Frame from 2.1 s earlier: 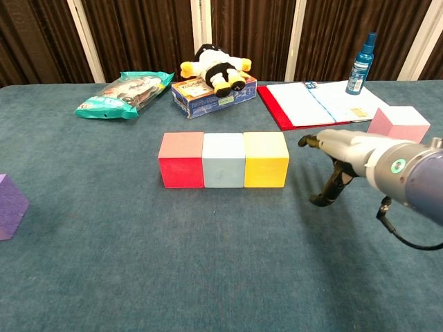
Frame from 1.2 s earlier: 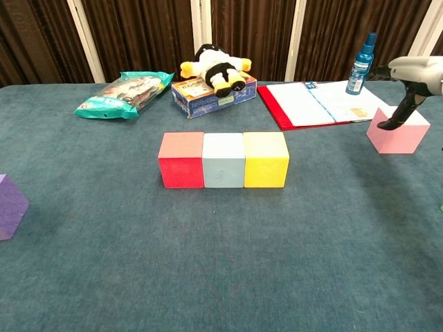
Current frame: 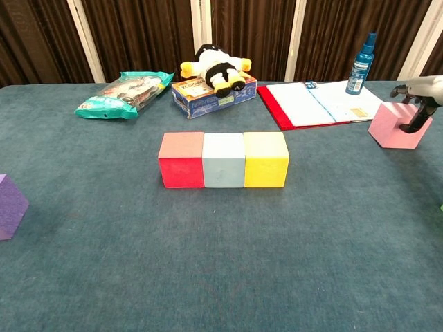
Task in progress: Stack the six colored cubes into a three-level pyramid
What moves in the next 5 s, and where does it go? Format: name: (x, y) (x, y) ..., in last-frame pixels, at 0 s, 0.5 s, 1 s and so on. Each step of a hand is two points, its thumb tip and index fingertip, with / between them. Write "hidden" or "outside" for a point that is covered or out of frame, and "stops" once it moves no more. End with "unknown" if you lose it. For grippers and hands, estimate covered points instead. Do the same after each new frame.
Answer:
pink cube: (400, 125) (393, 116) (382, 85) (353, 82) (310, 104) (295, 108) (294, 109) (293, 112) (289, 116) (282, 120) (269, 122)
right robot hand: (401, 127)/(392, 95) (397, 117)/(386, 82) (391, 87)/(377, 44) (360, 85)/(340, 33) (311, 108)/(296, 58) (291, 111)/(281, 63) (289, 112)/(286, 66) (286, 115)/(288, 70) (281, 121)/(287, 74) (274, 127)/(283, 79) (263, 131)/(271, 81)

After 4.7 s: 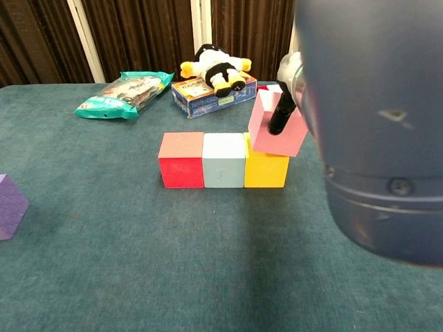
pink cube: (278, 122) (264, 122) hidden hidden hidden hidden hidden hidden hidden hidden hidden
right robot hand: (271, 131)/(280, 81) (257, 131)/(266, 81) (246, 130)/(254, 80) (242, 130)/(249, 80) (237, 131)/(244, 81) (237, 131)/(244, 81) (236, 133)/(243, 82) (235, 135)/(242, 84) (235, 137)/(242, 85) stops

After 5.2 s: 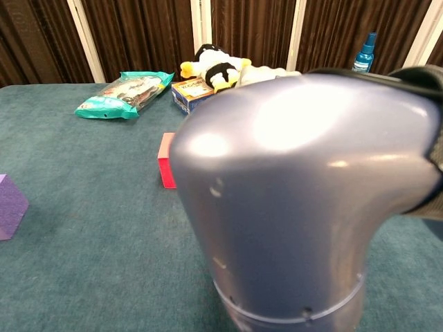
right robot hand: (235, 140)/(242, 88) (235, 140)/(241, 88) (235, 141)/(241, 89) (234, 142)/(240, 90) (232, 143)/(238, 91) (229, 143)/(236, 91) (227, 144)/(234, 91) (227, 147)/(234, 92) (227, 147)/(232, 89) (236, 137)/(240, 75) (274, 126)/(275, 67)

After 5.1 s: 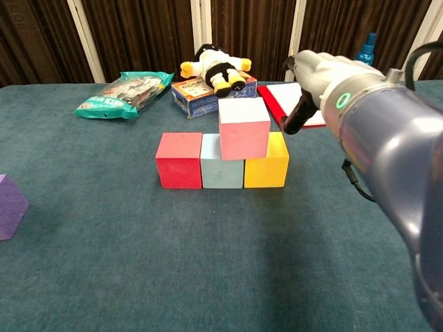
right robot hand: (284, 124)/(284, 68) (311, 148)/(307, 98) (329, 170)/(325, 123) (335, 191)/(329, 145) (328, 201)/(320, 155) (323, 201)/(317, 157) (312, 203)/(305, 158) (304, 204)/(297, 159) (295, 203)/(290, 157) (288, 204)/(284, 156) (290, 199)/(286, 152)

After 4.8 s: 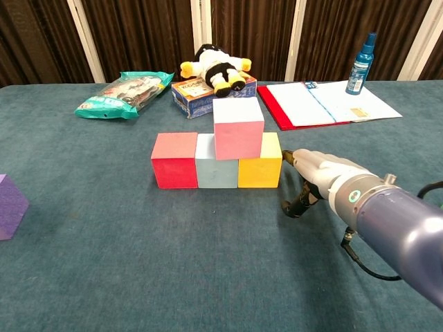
purple cube: (0, 207) (0, 207) (0, 207) (0, 207) (0, 207) (0, 207) (0, 207) (0, 207) (0, 207) (3, 200) (46, 159)
right robot hand: (284, 205)/(280, 157) (300, 192)/(295, 145) (352, 164)/(347, 105) outside outside outside outside outside outside outside outside
left robot hand: outside outside outside outside outside outside outside outside outside (0, 199)/(9, 131) (36, 161)/(50, 93)

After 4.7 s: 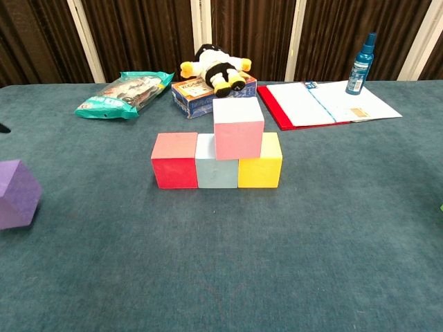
purple cube: (5, 195) (73, 135) (134, 90) (161, 105) (169, 118) (177, 120) (185, 120) (188, 122) (189, 121) (191, 122) (187, 121)
left robot hand: (0, 199)/(9, 131) (60, 137)/(77, 68) (115, 90)/(139, 23) (148, 104)/(172, 45) (158, 117)/(182, 61) (167, 118)/(189, 64) (175, 118)/(196, 65) (180, 120)/(199, 66) (181, 119)/(200, 65) (183, 120)/(202, 66) (177, 119)/(198, 66)

